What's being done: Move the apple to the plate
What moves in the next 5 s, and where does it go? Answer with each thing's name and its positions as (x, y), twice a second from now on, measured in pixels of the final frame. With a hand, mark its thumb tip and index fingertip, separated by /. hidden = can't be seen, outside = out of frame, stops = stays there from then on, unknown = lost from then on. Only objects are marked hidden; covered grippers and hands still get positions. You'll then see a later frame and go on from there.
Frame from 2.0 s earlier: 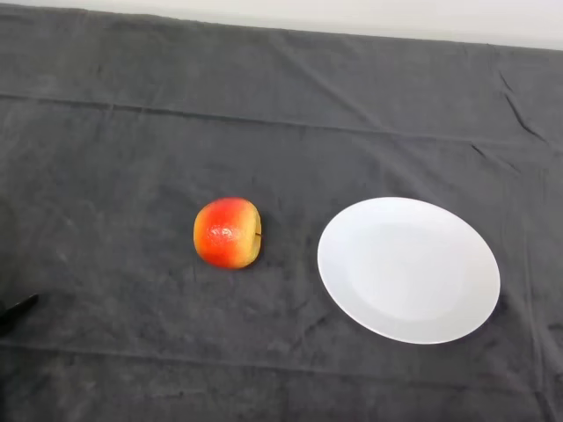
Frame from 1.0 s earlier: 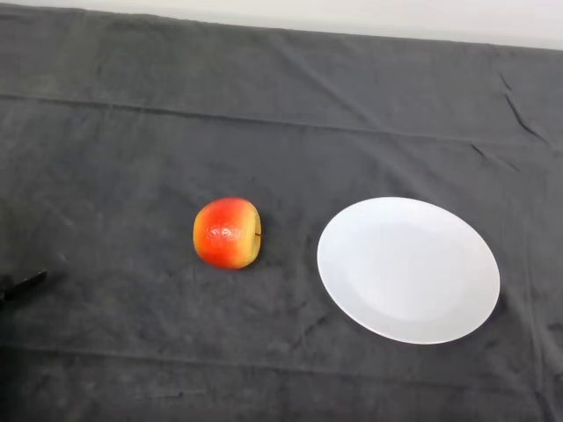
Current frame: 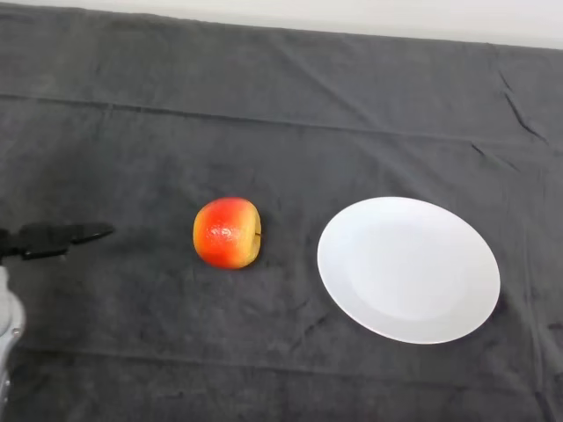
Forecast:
red and yellow apple: (227, 233) (227, 233) (227, 233) (227, 233) (226, 228) (231, 221) (289, 204) (352, 213) (388, 258) (414, 280) (416, 285)
black robot hand: (114, 229)/(0, 70) (171, 260)/(63, 87) (230, 284)/(138, 116) (262, 295)/(194, 129) (271, 261)/(262, 184) (275, 258)/(268, 180) (327, 242)/(329, 162) (386, 258)/(400, 174) (421, 307)/(443, 223) (442, 332)/(476, 250) (424, 371)/(466, 216)

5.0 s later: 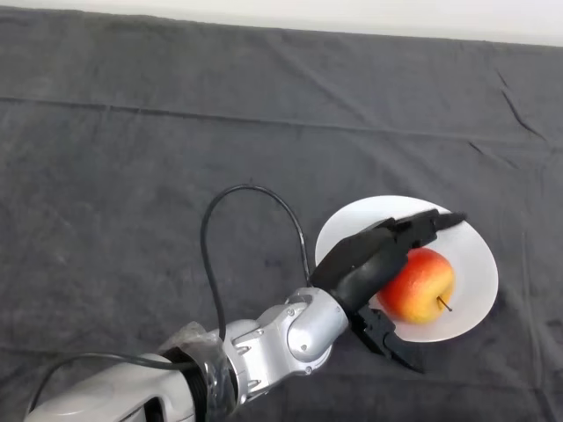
red and yellow apple: (416, 285) (419, 283) (411, 261) (412, 240) (402, 237) stops
black robot hand: (424, 371)/(466, 216) (415, 325)/(442, 136) (379, 233)/(360, 20) (297, 178)/(209, 0) (176, 156)/(18, 0) (29, 174)/(0, 0) outside outside outside outside outside

